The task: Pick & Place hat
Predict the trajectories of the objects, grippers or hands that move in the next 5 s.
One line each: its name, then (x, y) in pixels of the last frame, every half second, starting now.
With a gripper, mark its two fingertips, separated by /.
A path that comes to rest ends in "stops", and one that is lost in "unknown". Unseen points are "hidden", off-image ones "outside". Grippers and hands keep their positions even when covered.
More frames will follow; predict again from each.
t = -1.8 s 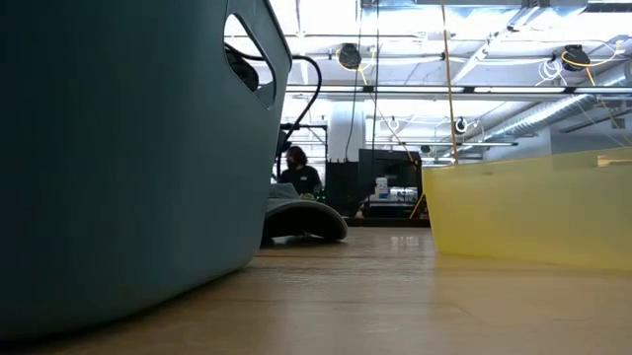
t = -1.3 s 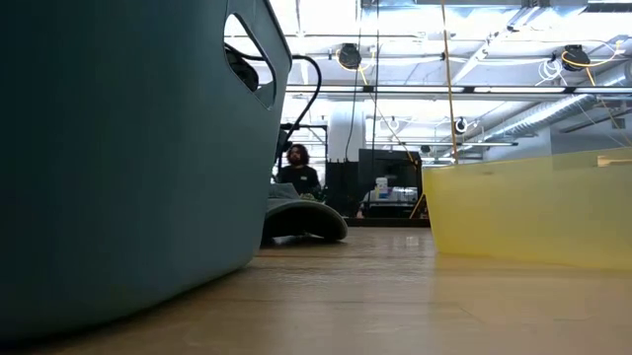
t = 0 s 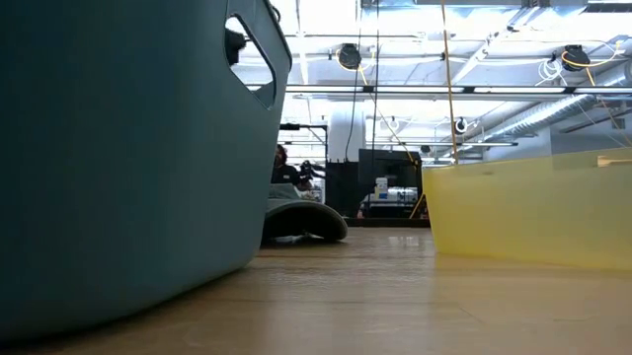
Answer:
dark green baseball cap: hidden (272, 110) (291, 8) hidden hidden hidden hidden hidden hidden hidden hidden
robot's left gripper: (229, 105)/(230, 105) (239, 21)/(240, 21) outside outside outside outside outside outside outside outside outside

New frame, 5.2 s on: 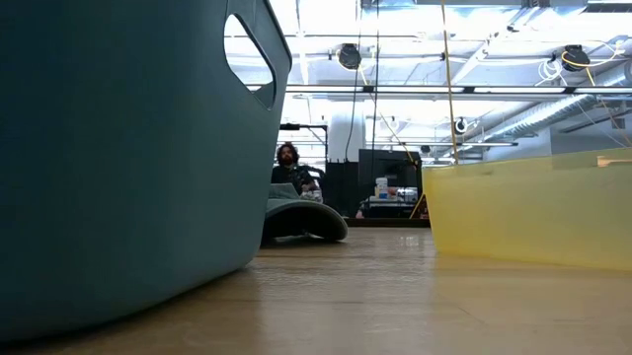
dark green baseball cap: hidden hidden hidden hidden (503, 44) (531, 68) (568, 113) (573, 163) (589, 195) (592, 203) (592, 205)
robot's right gripper: outside outside outside outside outside outside outside (545, 49)/(545, 49) outside outside outside

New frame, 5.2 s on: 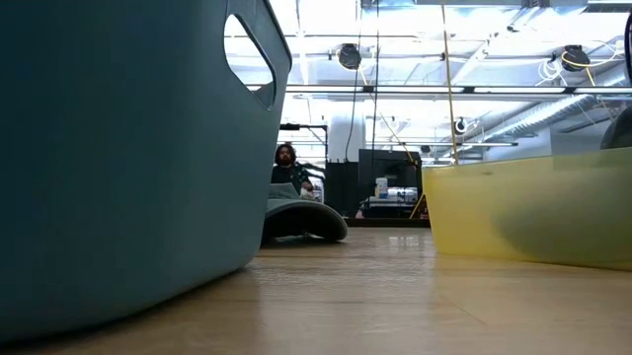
grey-green baseball cap: (280, 214) (280, 214) (280, 214) (280, 214) (280, 214) (280, 214) (280, 214) (281, 214) (282, 215) (282, 212) (281, 187)
robot's left gripper: outside outside outside (313, 13)/(314, 9) (274, 58)/(275, 56) (252, 95)/(259, 88) (248, 144)/(260, 137) (243, 196)/(254, 195) (257, 207)/(264, 207) (263, 198)/(263, 198) (273, 134)/(273, 134)
robot's right gripper: outside outside outside outside/(455, 0) outside outside outside outside outside outside outside

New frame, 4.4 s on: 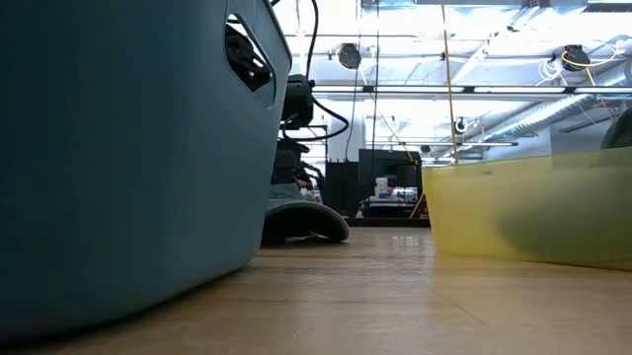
grey-green baseball cap: (282, 215) (281, 191) (279, 166) (278, 152) hidden hidden hidden hidden hidden hidden hidden
robot's left gripper: (264, 203)/(264, 203) (274, 139)/(274, 139) (277, 102)/(277, 102) (308, 25)/(308, 25) outside outside outside outside outside outside outside

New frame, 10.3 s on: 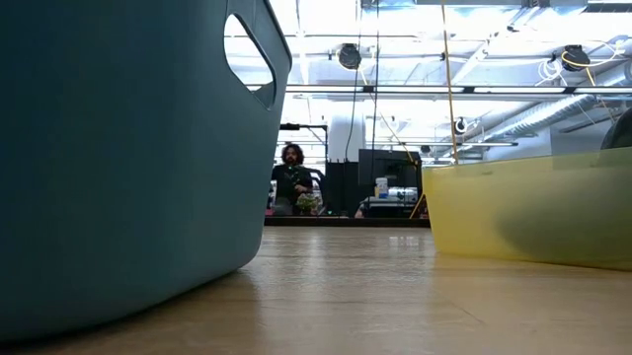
grey-green baseball cap: hidden hidden hidden hidden (526, 48) (556, 95) (565, 127) (571, 147) (578, 164) (585, 182) (591, 188)
robot's right gripper: outside outside outside outside outside outside (518, 32)/(518, 32) (597, 55)/(596, 56) outside outside outside

